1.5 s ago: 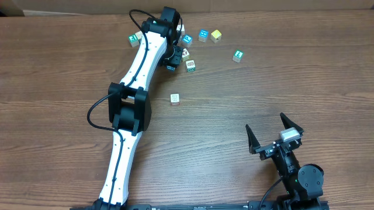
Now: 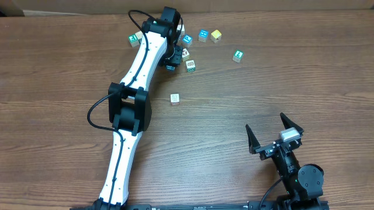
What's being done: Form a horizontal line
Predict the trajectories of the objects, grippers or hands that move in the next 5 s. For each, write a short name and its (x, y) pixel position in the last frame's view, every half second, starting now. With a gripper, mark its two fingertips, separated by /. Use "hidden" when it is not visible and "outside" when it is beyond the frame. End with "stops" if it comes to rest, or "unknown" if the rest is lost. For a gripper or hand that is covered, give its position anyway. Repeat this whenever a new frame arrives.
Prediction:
white block with blue side: (171, 65) (171, 65) (171, 65) (173, 65) (176, 65) (178, 65) (191, 77) (198, 80) (200, 88) (200, 91) (199, 94)
robot's left gripper: (168, 63)/(176, 64) (167, 62)/(177, 63) (168, 62)/(176, 63) (170, 63)/(175, 64) (164, 48)/(170, 48) (176, 62)/(182, 61) (189, 74)/(195, 73) (196, 77)/(201, 76) (197, 85)/(202, 85) (196, 88)/(201, 88) (196, 92)/(201, 92)

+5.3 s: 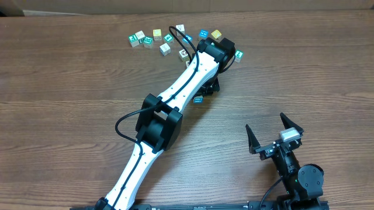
white block with blue side: (198, 97) (197, 96) (195, 96) (195, 96) (192, 96) stops
robot's left gripper: (195, 95)/(200, 95) (194, 94)/(198, 94) (191, 95)/(199, 94) (191, 95)/(200, 94) (191, 95)/(197, 94) (194, 94)/(194, 94) (196, 86)/(197, 86) stops

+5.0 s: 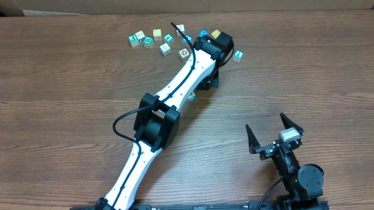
robot's left gripper: (199, 88)/(199, 88) (197, 91)/(197, 91) (198, 90)/(198, 90) (196, 94)/(196, 94) (194, 96)/(194, 96) (193, 87)/(193, 87) (188, 89)/(188, 89) (187, 90)/(187, 90) (187, 89)/(187, 89) (195, 89)/(195, 89) (201, 94)/(201, 94)

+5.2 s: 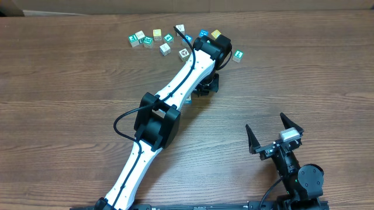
robot's left gripper: (200, 94)/(200, 94) (196, 96)/(196, 96) (194, 97)/(194, 97) (193, 98)/(193, 98) (192, 98)/(192, 98) (190, 99)/(190, 99) (190, 99)/(190, 99) (191, 98)/(191, 98) (190, 75)/(190, 75) (142, 53)/(142, 53) (106, 65)/(107, 65)

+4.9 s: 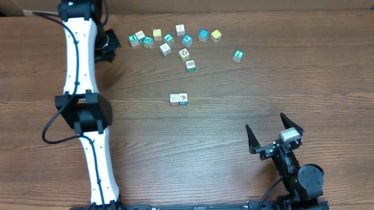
robot's left gripper: (111, 61)/(111, 61) (91, 78)/(91, 78) (75, 79)/(75, 78) (57, 87)/(84, 72) stops
robot's right gripper: (249, 125)/(279, 114) (249, 125)/(279, 114) (249, 125)/(279, 114) (249, 125)/(279, 114) (249, 125)/(279, 114) (249, 125)/(279, 114) (249, 125)/(279, 114) (246, 126)/(276, 113) (246, 129)/(274, 116) (262, 119)/(297, 103) (263, 65)/(300, 55)

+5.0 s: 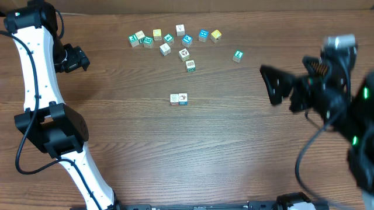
robot's right gripper: (263, 65)/(300, 55) (244, 34)/(278, 30) (239, 34)/(266, 34) (237, 37)/(258, 43) (236, 50)/(248, 54) (236, 50)/(247, 54) (235, 52)/(244, 56) (238, 56)/(245, 58) (239, 59)/(246, 61) (237, 62)/(249, 63) (239, 58)/(248, 58)

